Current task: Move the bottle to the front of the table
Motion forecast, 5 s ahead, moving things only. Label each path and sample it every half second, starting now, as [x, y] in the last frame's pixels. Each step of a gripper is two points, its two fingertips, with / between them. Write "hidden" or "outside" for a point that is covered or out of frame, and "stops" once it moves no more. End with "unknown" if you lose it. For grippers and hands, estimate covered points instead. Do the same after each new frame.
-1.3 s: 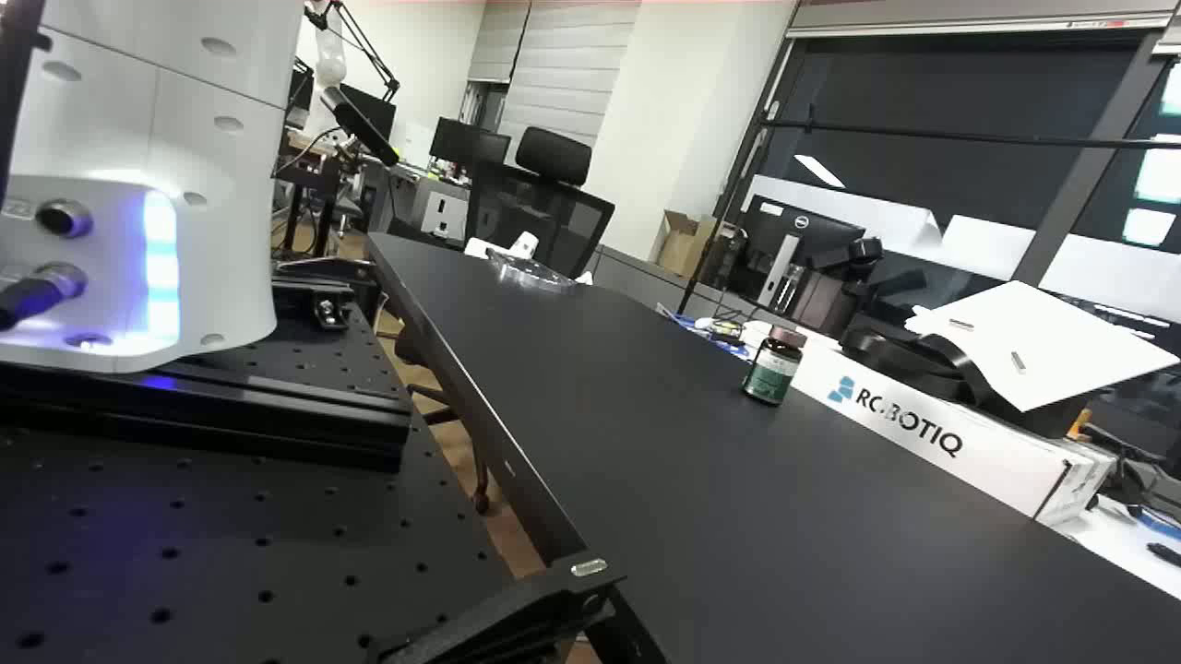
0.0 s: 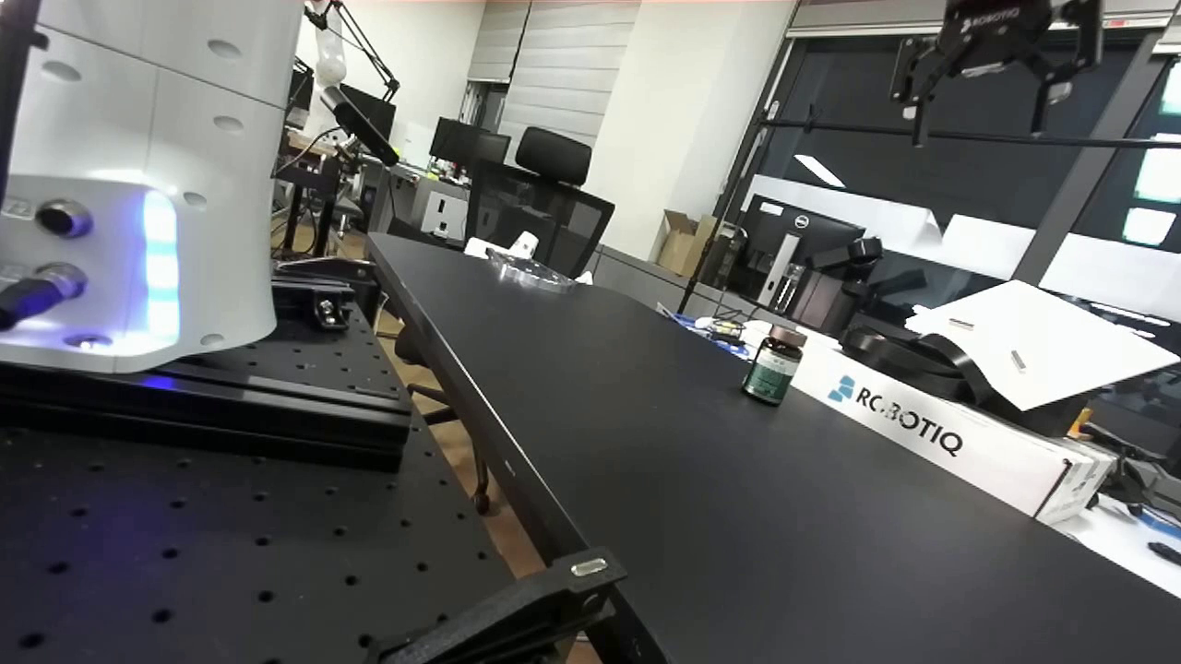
green-labelled pill bottle: [773, 367] [773, 367] [773, 367] [773, 367] [773, 367] [775, 360] [793, 295] [770, 235] [691, 217] [582, 258] [543, 290]
gripper: [1032, 133]/[924, 145] [889, 226]/[824, 218] [839, 290]/[785, 276] [834, 319]/[780, 302] [820, 340]/[767, 321] [803, 341]/[770, 328] [822, 273]/[788, 263] [803, 210]/[765, 201] [733, 190]/[691, 176] [610, 235]/[569, 217] [576, 264]/[536, 248]

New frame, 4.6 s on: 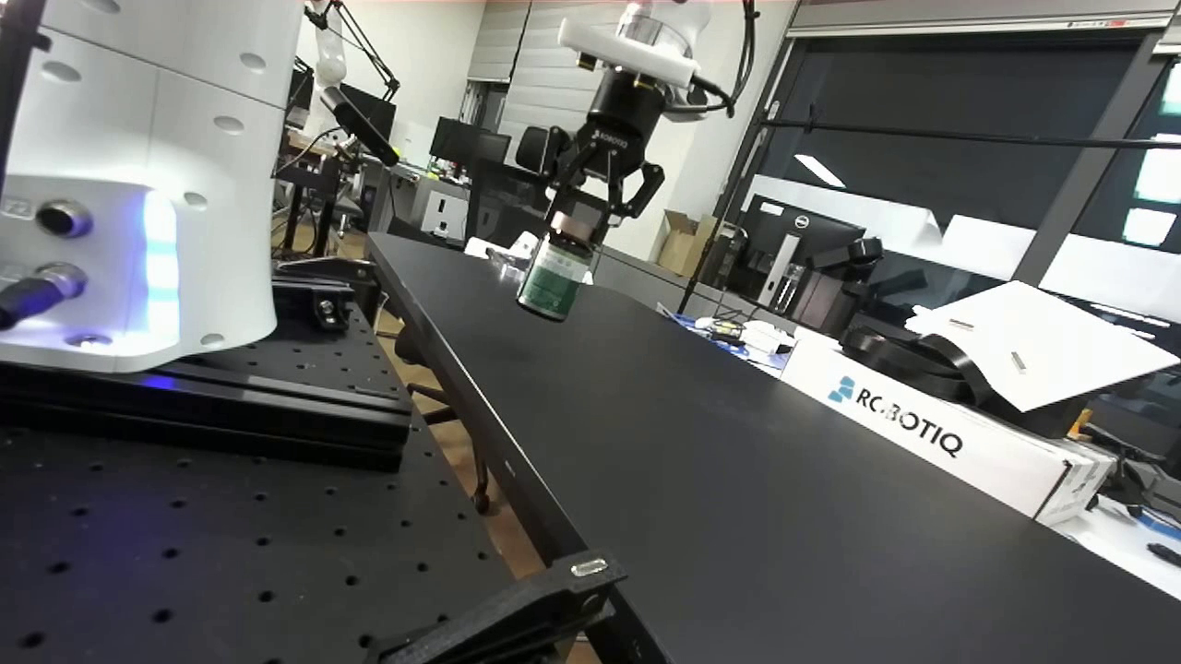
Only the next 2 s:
green-labelled pill bottle: [559, 267] [541, 294] [539, 306] stops
gripper: [597, 243]/[556, 225] [574, 268]/[535, 253] [573, 279]/[532, 263] [630, 235]/[568, 213] unknown

